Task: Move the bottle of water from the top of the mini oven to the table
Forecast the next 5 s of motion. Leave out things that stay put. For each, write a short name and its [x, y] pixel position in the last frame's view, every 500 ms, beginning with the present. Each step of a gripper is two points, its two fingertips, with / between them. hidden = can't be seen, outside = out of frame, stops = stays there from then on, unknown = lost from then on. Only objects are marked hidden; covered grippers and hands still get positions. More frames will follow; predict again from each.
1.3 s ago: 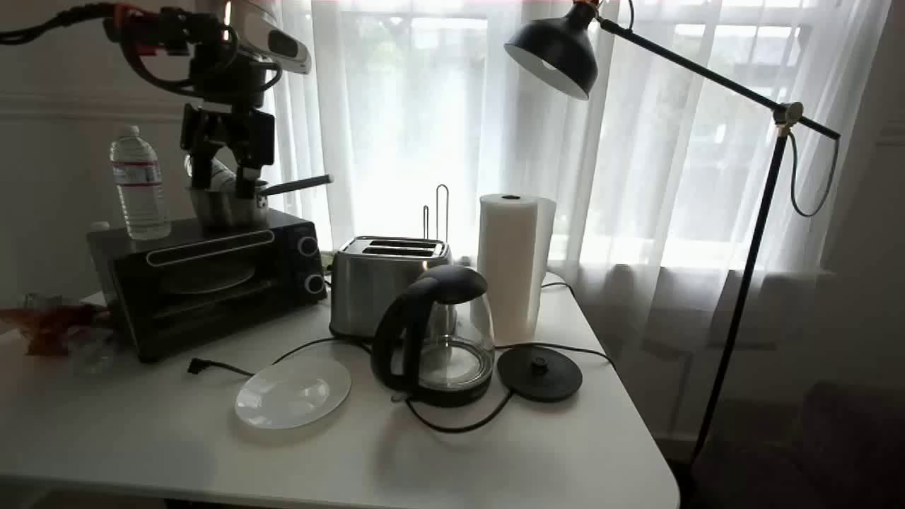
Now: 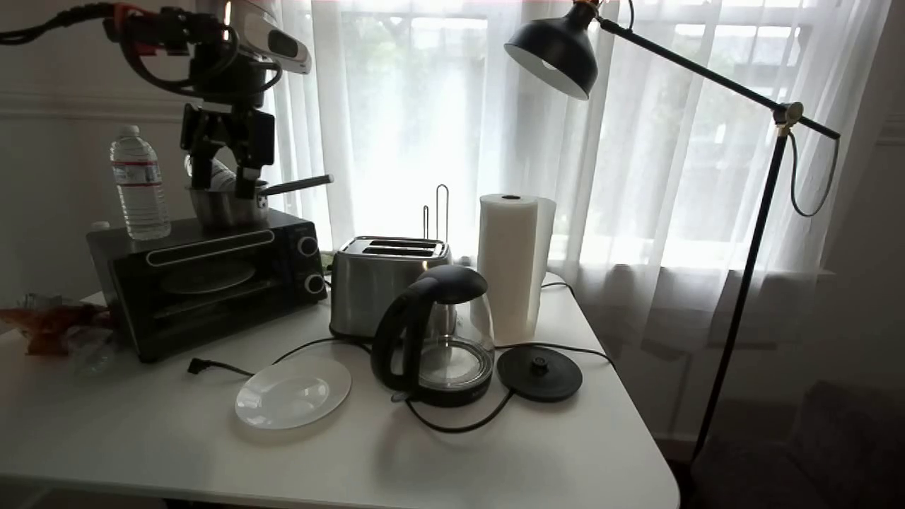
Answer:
clear water bottle with red-striped label: [140, 185] [140, 185] [140, 185] [140, 185] [140, 185] [140, 185] [140, 185] [141, 176] [142, 162] [142, 151] [135, 164]
gripper: [243, 199]/[204, 190] [215, 156]/[174, 150] [167, 93]/[126, 95] [161, 110]/[118, 109] [154, 115]/[109, 111] [150, 122]/[103, 119] [143, 131]/[113, 129] [139, 137]/[118, 136] [141, 133]/[125, 134] [129, 100]/[112, 101] [144, 107]/[127, 108]

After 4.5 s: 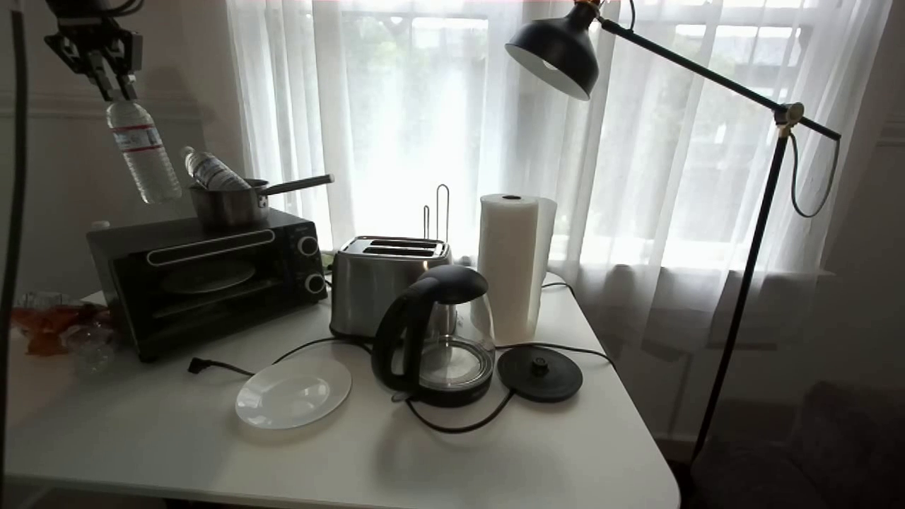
clear water bottle with red-striped label: [143, 150] [136, 163] [129, 176] [127, 189] [142, 212] [157, 242] [157, 253] stops
gripper: [130, 101]/[113, 103] [143, 107]/[126, 107] [133, 122]/[114, 121] [127, 149]/[109, 148] [146, 178]/[129, 178] [158, 202]/[142, 203] [156, 214]/[141, 215] [158, 212]/[134, 215] [160, 195]/[111, 197] [92, 157]/[26, 148] [42, 114]/outside

